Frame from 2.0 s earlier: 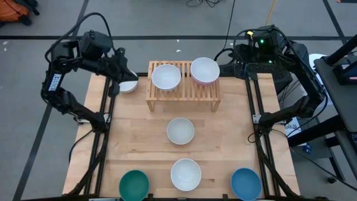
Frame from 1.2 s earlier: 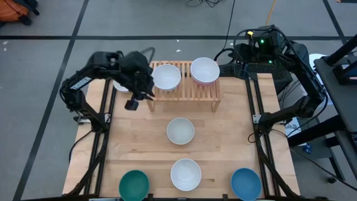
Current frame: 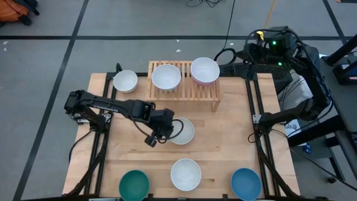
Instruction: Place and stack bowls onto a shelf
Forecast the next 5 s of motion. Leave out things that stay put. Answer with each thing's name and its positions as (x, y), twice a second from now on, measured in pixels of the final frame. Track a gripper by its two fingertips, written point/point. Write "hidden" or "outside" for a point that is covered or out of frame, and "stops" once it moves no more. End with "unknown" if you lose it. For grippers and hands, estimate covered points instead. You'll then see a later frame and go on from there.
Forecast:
pale gray bowl: (181, 131) (181, 131) (181, 131) (181, 131) (182, 130) (183, 130) (181, 125) (182, 118) (175, 99) (161, 72) (160, 66)
robot's left gripper: (170, 133)/(168, 135) (170, 137)/(168, 139) (169, 138)/(167, 140) (172, 137)/(170, 139) (172, 137)/(170, 139) (173, 137)/(171, 139) (176, 135)/(176, 136) (180, 133)/(180, 133) (176, 119)/(176, 119) (167, 89)/(167, 89) (162, 74)/(162, 74)
robot's right gripper: (234, 54)/(234, 54) (240, 53)/(240, 53) stops

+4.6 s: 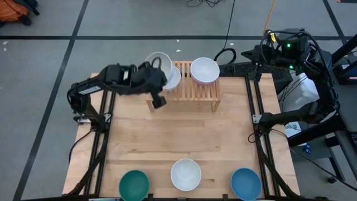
pale gray bowl: (158, 66) (160, 66) (161, 65) (164, 71) (166, 74) stops
robot's left gripper: (166, 84)/(166, 84) (161, 72)/(161, 72) (165, 74)/(165, 74) (168, 82)/(168, 82) (166, 86)/(166, 86) (168, 84)/(168, 86) (168, 85)/(168, 87) (166, 78)/(167, 80) (159, 68)/(160, 70) (158, 70)/(158, 73) (148, 79)/(149, 82)
robot's right gripper: (241, 54)/(241, 54) (241, 54)/(241, 54) (241, 54)/(241, 54) (241, 53)/(241, 53) (241, 53)/(241, 53) (241, 53)/(241, 53) (241, 53)/(241, 53) (241, 53)/(241, 53) (241, 54)/(241, 53) (240, 56)/(242, 49) (241, 72)/(242, 66)

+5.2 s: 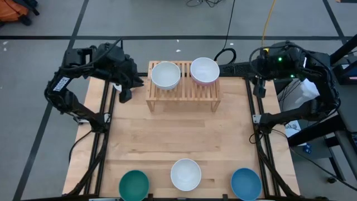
robot's left gripper: (143, 83)/(143, 85) (136, 83)/(136, 86) (130, 82)/(130, 85) stops
robot's right gripper: (241, 78)/(242, 73) (233, 106)/(233, 101) (213, 130)/(213, 126) (200, 150)/(200, 145) (191, 159)/(191, 154) (183, 160)/(183, 155) (183, 160)/(183, 155) (183, 162)/(184, 157) (185, 164)/(185, 160) (190, 163)/(190, 159) (184, 162)/(184, 162)

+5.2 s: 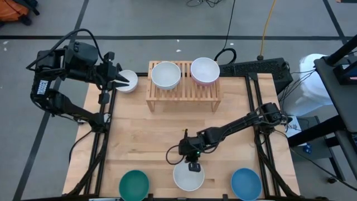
white bowl: (189, 175) (194, 151) (201, 141) (202, 141) (206, 124) (208, 116) (209, 115) (209, 114) (208, 113) stops
robot's left gripper: (130, 82)/(129, 85) (130, 83)/(130, 86) (130, 83)/(130, 84) (138, 86)/(137, 91) (157, 102)/(155, 106) (180, 104)/(177, 107) (191, 118)/(187, 120) (193, 119)/(190, 120) (193, 125)/(189, 126) (195, 123)/(192, 124) (197, 119)/(193, 120)
robot's right gripper: (185, 162)/(185, 162) (192, 135)/(192, 134) (201, 124)/(201, 124) (201, 124)/(201, 124) (208, 107)/(208, 107) (210, 103)/(210, 103) (211, 100)/(211, 100) (213, 102)/(213, 102) (210, 103)/(210, 103) (209, 97)/(209, 97) (210, 96)/(210, 96)

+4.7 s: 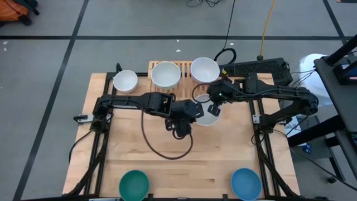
white bowl: (206, 111) (207, 111) (208, 112) (208, 118) (208, 119) (206, 112) (206, 108) (207, 111) (208, 117) (209, 124) (209, 127)
robot's left gripper: (196, 121)/(193, 122) (193, 116)/(190, 118) (192, 116)/(189, 117) (192, 116)/(189, 118) (191, 117)/(187, 118) (192, 117)/(189, 119) (192, 115)/(188, 117) (188, 111)/(185, 113) (189, 113)/(186, 114) (192, 118)/(189, 119) (193, 125)/(190, 126)
robot's right gripper: (209, 97)/(209, 97) (210, 96)/(210, 96) (210, 97)/(210, 97) (207, 105)/(207, 105) (209, 105)/(209, 105) (212, 97)/(212, 97) (211, 95)/(211, 95) (210, 96)/(210, 96) (206, 102)/(206, 102) (205, 112)/(205, 112) (203, 114)/(203, 114)

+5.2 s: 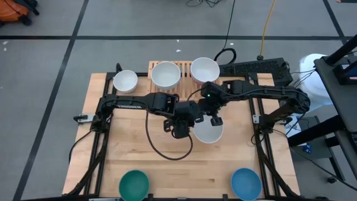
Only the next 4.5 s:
white bowl: (208, 128) (206, 126) (204, 125) (203, 123) (201, 119) (200, 114) (191, 100) (181, 84) (171, 70) (165, 66)
robot's left gripper: (193, 127)/(190, 128) (193, 127)/(190, 128) (192, 127)/(188, 128) (189, 128)/(188, 129) (190, 127)/(190, 127) (189, 124)/(189, 124) (186, 123)/(186, 123) (183, 108)/(183, 108) (170, 85)/(170, 85) (167, 79)/(167, 79)
robot's right gripper: (201, 114)/(201, 114) (198, 112)/(198, 112) (198, 111)/(198, 111) (195, 112)/(195, 112) (195, 110)/(195, 110) (193, 108)/(192, 104) (196, 104)/(195, 98) (211, 86)/(212, 80) (215, 84)/(216, 78) (218, 84)/(219, 77)

